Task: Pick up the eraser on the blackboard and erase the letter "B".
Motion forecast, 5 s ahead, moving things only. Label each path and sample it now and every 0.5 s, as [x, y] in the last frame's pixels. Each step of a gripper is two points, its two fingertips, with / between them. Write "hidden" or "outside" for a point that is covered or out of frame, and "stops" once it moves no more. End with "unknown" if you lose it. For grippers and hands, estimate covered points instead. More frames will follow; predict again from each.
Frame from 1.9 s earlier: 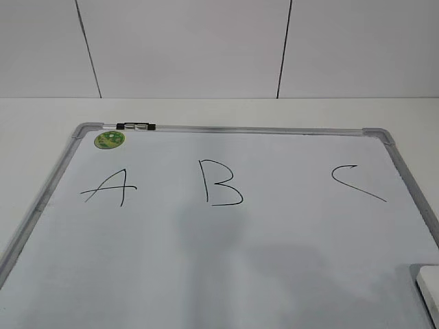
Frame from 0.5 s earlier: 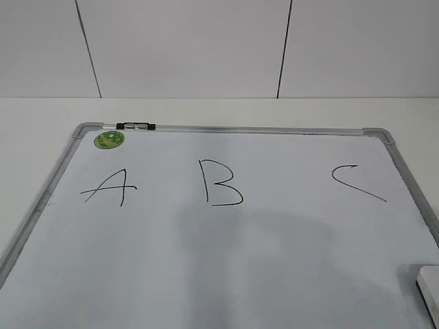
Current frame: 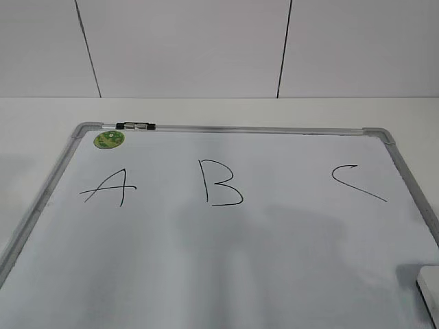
robot's left gripper: outside outside/[6, 162] [45, 157]/[60, 159] [71, 172]/[85, 173] [72, 182]/[86, 183] [78, 182]/[81, 182] [79, 185]/[82, 185] stops
robot's right gripper: outside outside outside outside outside outside outside outside outside outside [438, 315]/outside

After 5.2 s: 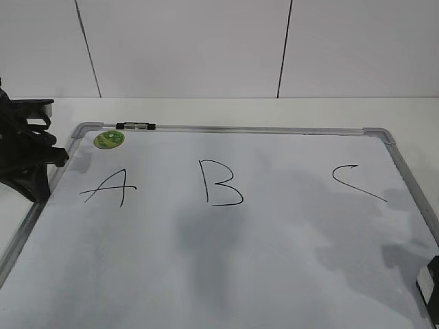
white eraser: [434, 296] [434, 296] [436, 286] [437, 261] [425, 215] [352, 168] [294, 168] [254, 179] [233, 186] [212, 193] [222, 183]
robot's right gripper: [437, 319]/outside [438, 324]/outside outside outside [403, 200]/outside [327, 163]/[365, 161] [246, 159]/[276, 153] [239, 173]/[268, 167] [217, 185]/[246, 176] [182, 196]/[212, 184] [199, 184]/[229, 180]

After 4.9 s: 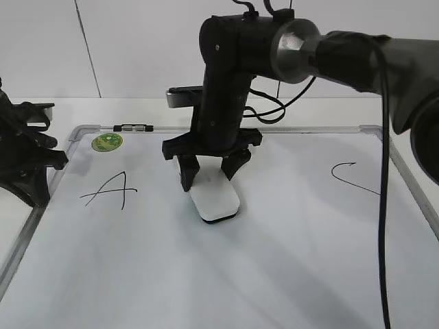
white eraser: [211, 191] [248, 165] [251, 162] [215, 172] [204, 173] [203, 171] [202, 169] [215, 147] [237, 111] [269, 94] [343, 159]
robot's left gripper: [76, 192]/[81, 192] [76, 192]/[81, 192] [75, 193]/[80, 193] [73, 195]/[78, 195] [72, 196]/[77, 196] [73, 195]/[78, 195] [69, 198]/[74, 198] [67, 200]/[72, 200] [67, 200]/[72, 201] [69, 198]/[75, 198] [75, 191]/[81, 191]
robot's right gripper: [193, 190]/[223, 184] [239, 164]/[267, 162] [227, 171]/[254, 164] [185, 178]/[212, 167] [185, 179]/[212, 169] [213, 156]/[240, 153] [195, 165]/[222, 157] [187, 167]/[214, 158] [226, 142]/[253, 138] [239, 74]/[271, 73] [307, 174]/[346, 169]

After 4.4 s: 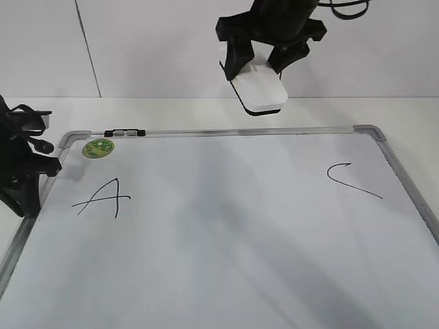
white eraser: [254, 82] [328, 146] [401, 211] [434, 225] [430, 208] [424, 203] [424, 204] [423, 204] [420, 211] stops
gray-framed whiteboard: [217, 237] [220, 235] [223, 233] [225, 232] stops
robot's left gripper: [69, 198]/[74, 198] [74, 194]/[79, 194] [78, 189]/[83, 189] [78, 188]/[84, 189] [79, 188]/[84, 188] stops
robot's right gripper: [231, 76]/[262, 75] [289, 149]/[326, 144] [374, 228]/[420, 223] [429, 205]/outside [413, 206]/outside [403, 200]/[438, 203] [405, 199]/outside [403, 197]/[438, 198] [398, 207]/[433, 208] [398, 213]/outside [409, 189]/outside

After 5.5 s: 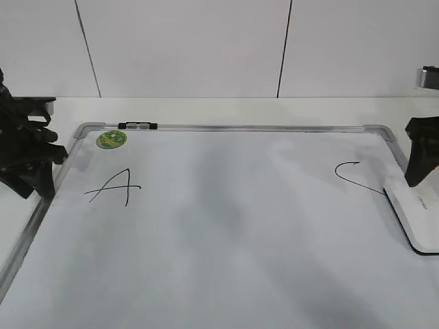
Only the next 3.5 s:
robot's left gripper: [70, 179]/[87, 180] [55, 158]/[73, 160] [29, 141]/[47, 142] outside outside outside stops
robot's right gripper: [411, 183]/outside [430, 142]/outside outside outside stops

